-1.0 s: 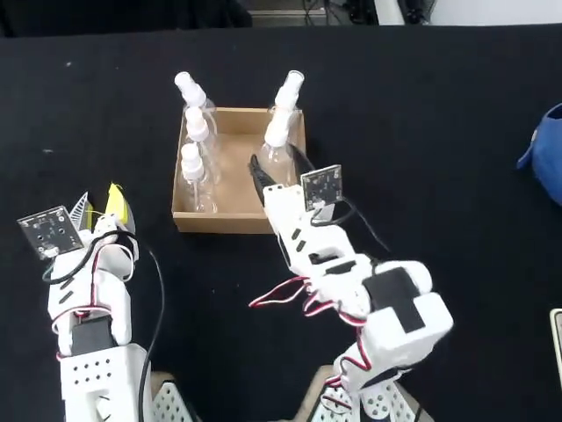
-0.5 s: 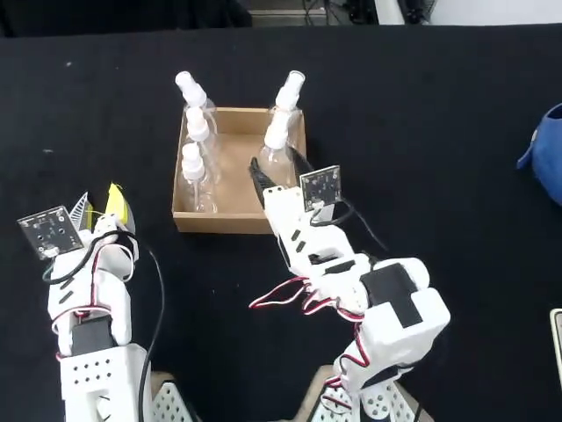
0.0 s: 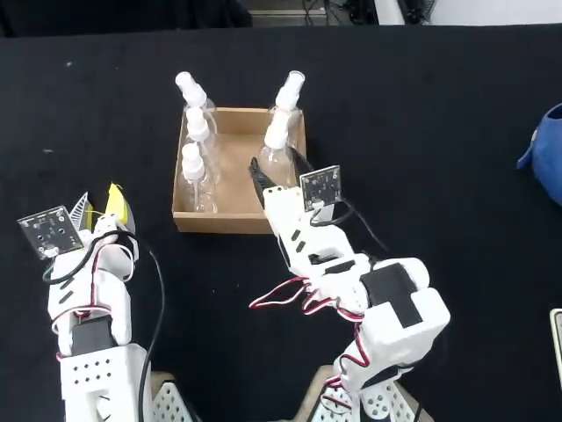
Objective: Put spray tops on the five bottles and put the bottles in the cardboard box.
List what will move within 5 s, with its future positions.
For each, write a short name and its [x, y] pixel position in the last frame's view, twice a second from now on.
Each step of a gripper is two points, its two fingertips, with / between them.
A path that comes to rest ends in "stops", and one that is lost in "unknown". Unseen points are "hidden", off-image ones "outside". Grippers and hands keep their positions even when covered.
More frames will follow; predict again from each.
left gripper: [87, 192]/[112, 183] [87, 192]/[112, 183] [87, 192]/[112, 183] [87, 192]/[112, 183] [89, 195]/[114, 186] [89, 195]/[114, 186] [104, 210]/[124, 203] [119, 224]/[133, 219] [129, 263]/[138, 262] [134, 261]/[143, 259] [152, 251]/[162, 249]
right gripper: [254, 157]/[289, 146] [263, 153]/[310, 143] [263, 159]/[325, 145] [269, 161]/[334, 146] [292, 153]/[330, 142] [314, 155]/[327, 149] [338, 203]/[349, 199] [362, 251]/[372, 249] [371, 271]/[381, 269] stops

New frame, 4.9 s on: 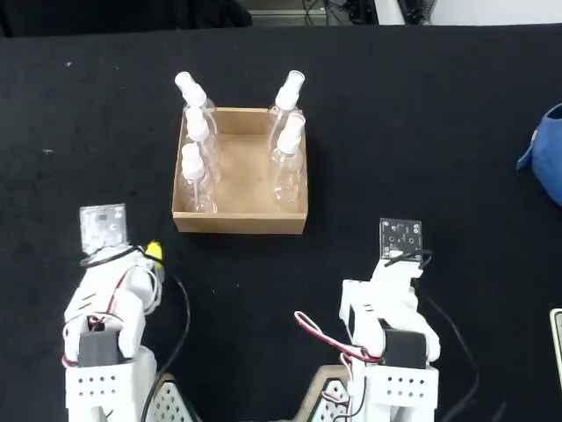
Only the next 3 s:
left gripper: [145, 244]/[155, 241] [181, 281]/[190, 282] [163, 287]/[172, 287] [141, 280]/[149, 280] [140, 280]/[148, 280] [140, 280]/[148, 280] [155, 282]/[164, 282]

